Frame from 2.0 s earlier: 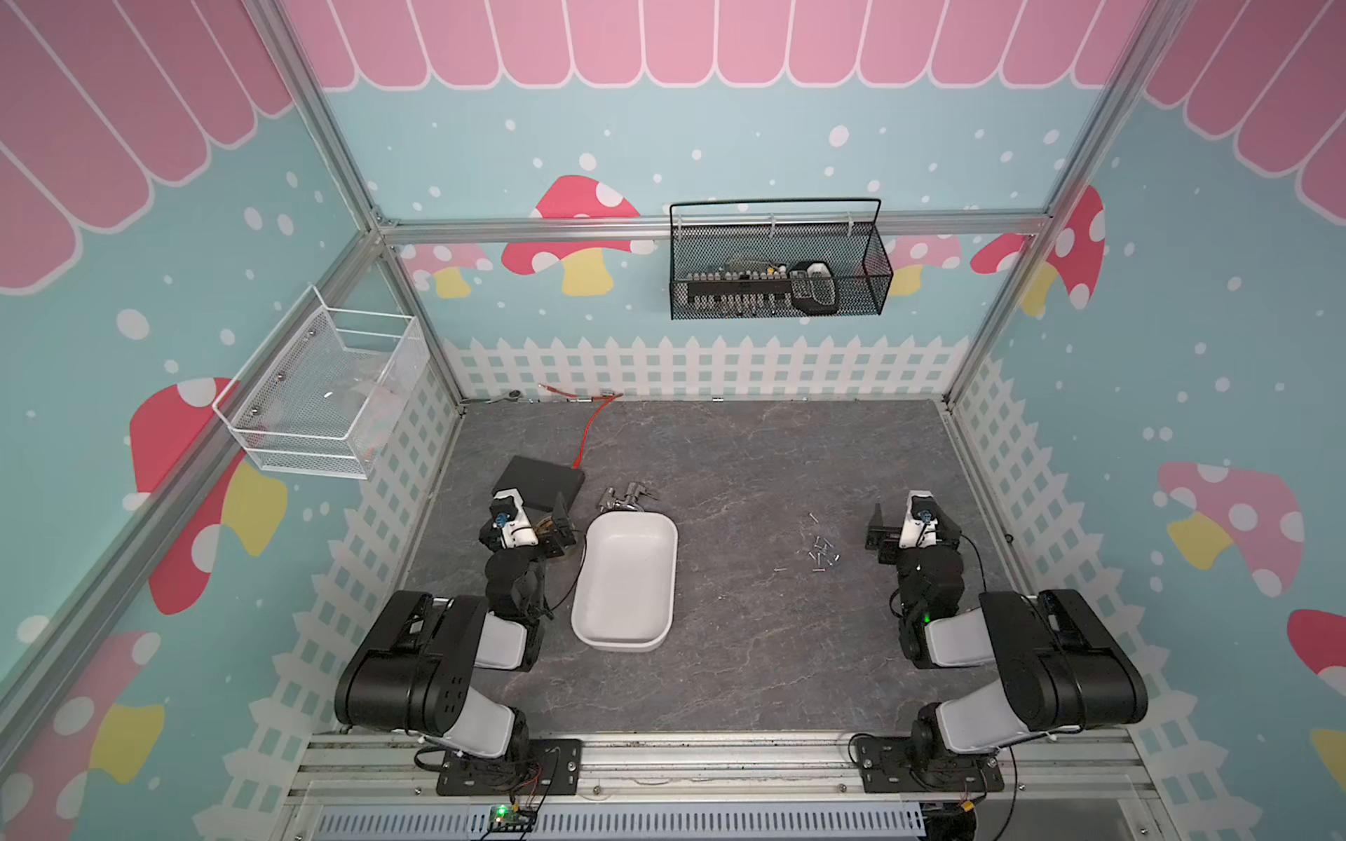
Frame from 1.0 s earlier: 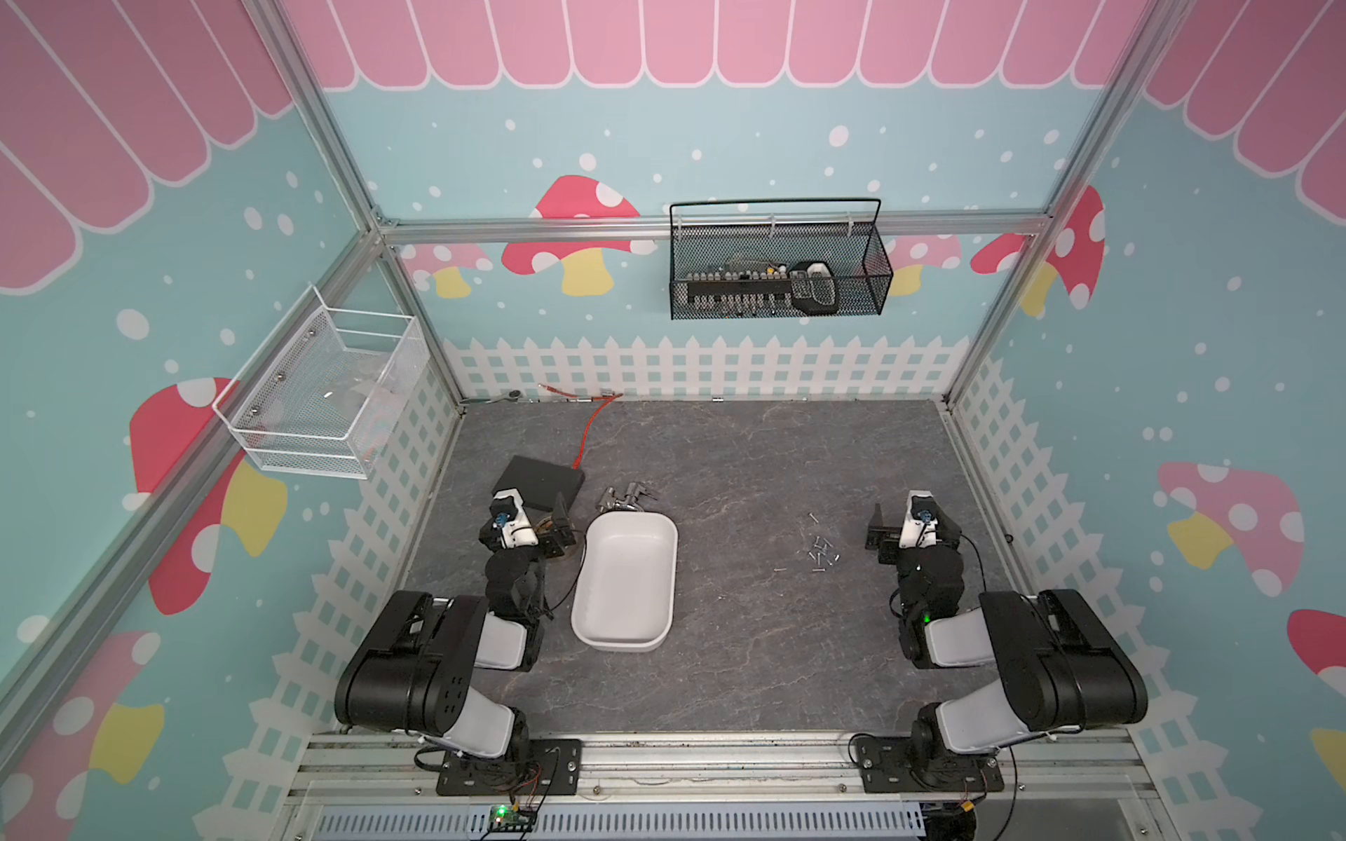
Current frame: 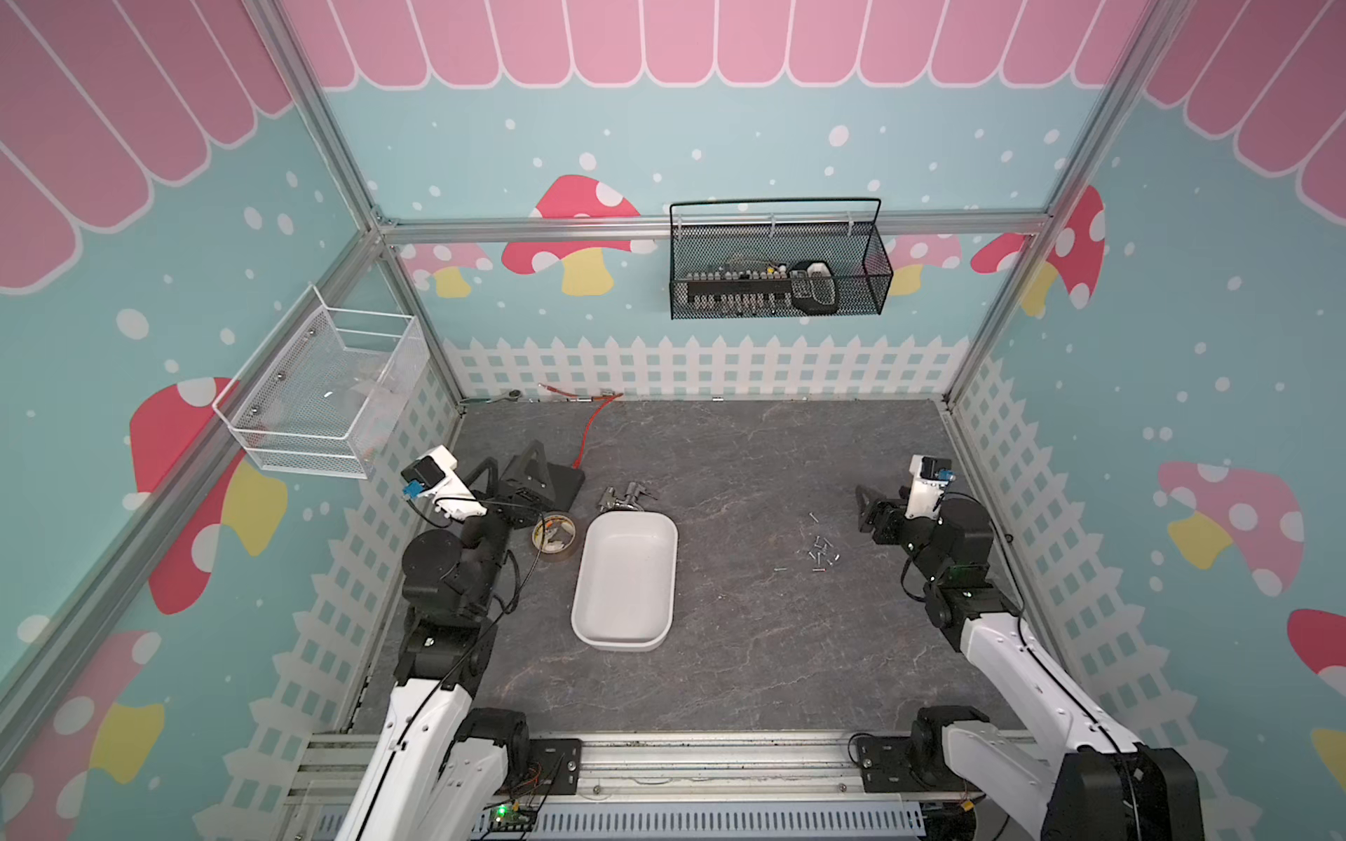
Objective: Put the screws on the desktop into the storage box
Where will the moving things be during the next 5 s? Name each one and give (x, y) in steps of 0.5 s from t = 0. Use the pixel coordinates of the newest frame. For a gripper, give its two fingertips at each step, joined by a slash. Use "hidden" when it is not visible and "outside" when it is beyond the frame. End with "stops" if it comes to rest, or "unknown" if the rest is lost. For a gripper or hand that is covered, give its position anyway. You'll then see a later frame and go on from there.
small silver screw: (835, 555) hidden (835, 555) (835, 555) hidden hidden hidden hidden (620, 582) hidden hidden
left gripper: (492, 460)/(538, 446) (551, 515)/(572, 530) (557, 524)/(570, 540) (557, 524)/(570, 540) (557, 524)/(570, 540) (559, 524)/(572, 540) (564, 524)/(578, 538) (574, 526)/(593, 533) (632, 536)/(646, 541) (762, 557)/(759, 569) (810, 547)/(797, 563)
right gripper: (858, 498)/(881, 488) (827, 551)/(839, 532) (837, 556)/(844, 538) (834, 557)/(839, 543) (831, 555)/(833, 549) (814, 538)/(816, 532) (650, 553)/(652, 547) (696, 531)/(705, 520) (750, 528)/(761, 515) (815, 556)/(823, 541) (839, 570)/(845, 553)

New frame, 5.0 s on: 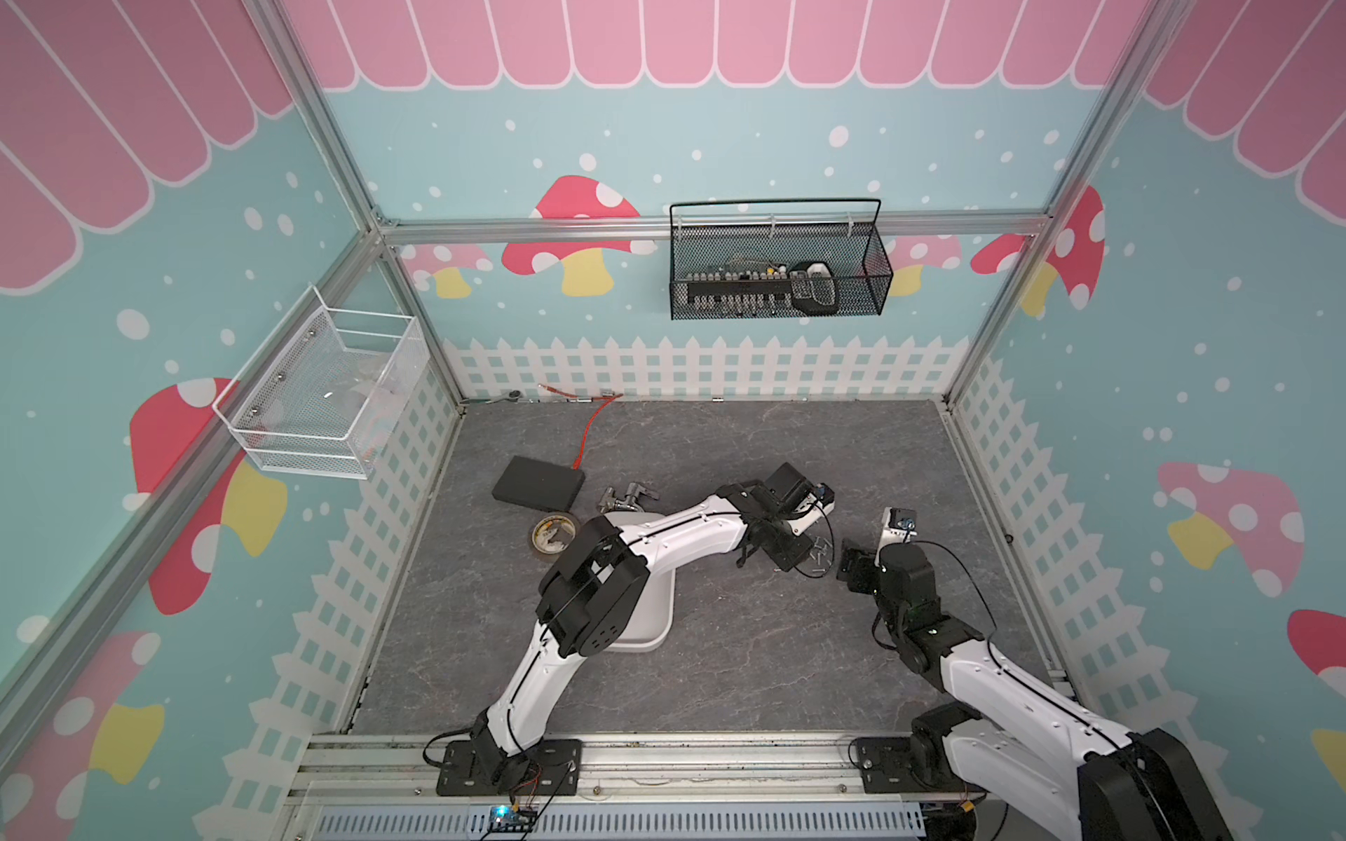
small silver screw: (812, 555) hidden hidden hidden hidden hidden hidden hidden hidden (642, 580) (642, 580)
left gripper: (810, 547)/(797, 563) (804, 557)/(793, 572) (800, 564)/(791, 576) (798, 569)/(791, 576) (795, 555)/(789, 561) (696, 561)/(691, 567) (664, 558)/(661, 569) (656, 551)/(654, 568) (650, 543)/(647, 563) (644, 535)/(640, 559) (642, 532)/(637, 557)
right gripper: (839, 570)/(845, 553) (839, 570)/(845, 553) (839, 570)/(845, 553) (839, 570)/(845, 553) (837, 570)/(844, 553) (834, 571)/(840, 555) (832, 572)/(838, 555) (831, 572)/(837, 555) (822, 570)/(827, 553) (813, 568)/(818, 552) (808, 569)/(813, 552)

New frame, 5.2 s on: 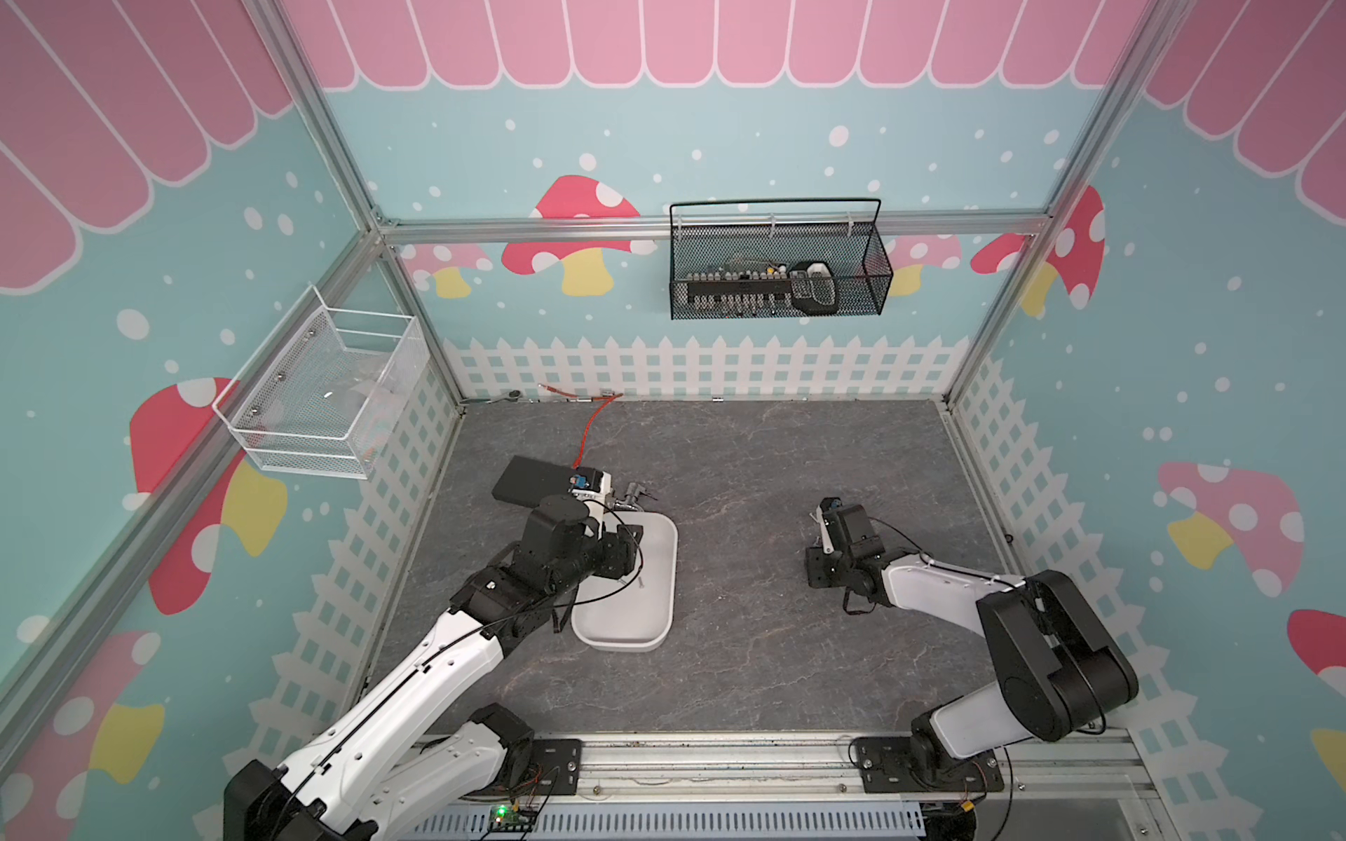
right gripper: (808, 570)/(812, 553) (804, 573)/(808, 556) (802, 574)/(806, 557) (804, 575)/(807, 558) (808, 574)/(810, 557) (808, 580)/(810, 564) (806, 595)/(806, 578) (804, 609)/(802, 592) (802, 615)/(799, 598) stops

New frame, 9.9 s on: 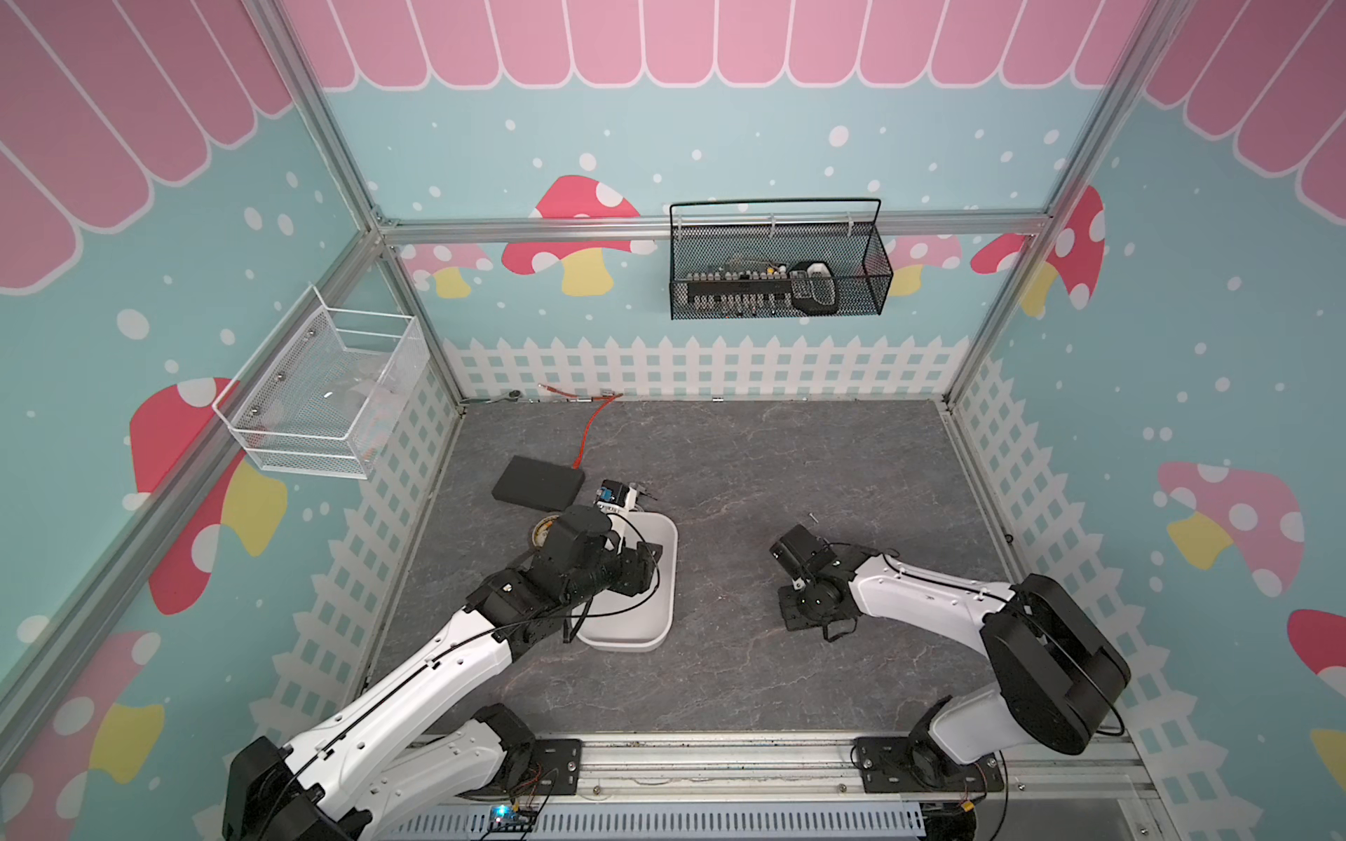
left gripper: (663, 547)/(652, 572) (663, 547)/(652, 572) (658, 546)/(649, 572) (660, 549)/(651, 575) (699, 561)/(688, 585) (783, 565)/(772, 588) (838, 544)/(827, 564) (831, 499)/(820, 516) (833, 507)/(820, 524) (829, 521)/(820, 532) (826, 523)/(819, 529)
right gripper: (787, 614)/(784, 608) (768, 595)/(765, 589) (655, 578)/(653, 570) (692, 576)/(692, 561) (797, 561)/(804, 543) (847, 578)/(855, 559) stops

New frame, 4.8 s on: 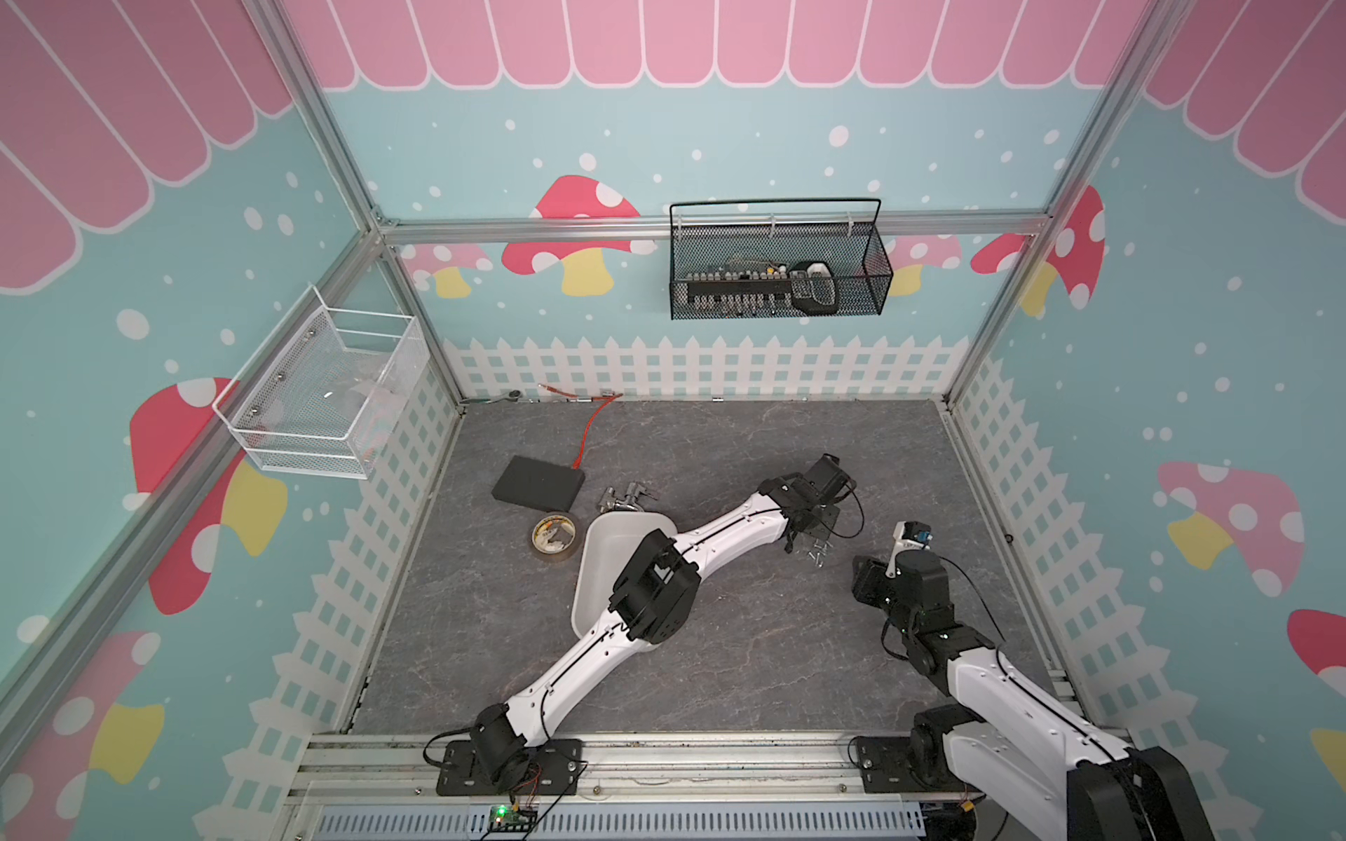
left gripper: (827, 521)/(820, 528) (823, 526)/(817, 532) (807, 553)/(801, 560) (787, 575)/(781, 581) (716, 567)/(711, 574) (663, 558)/(660, 566) (649, 550)/(646, 566) (637, 542)/(633, 566) stops
right gripper: (852, 582)/(860, 563) (852, 582)/(860, 563) (852, 582)/(860, 563) (852, 582)/(860, 563) (850, 582)/(859, 563) (848, 584)/(857, 565) (835, 567)/(843, 549) (814, 538)/(820, 521) (810, 539)/(815, 522) (805, 540)/(809, 523) (801, 540)/(803, 524)

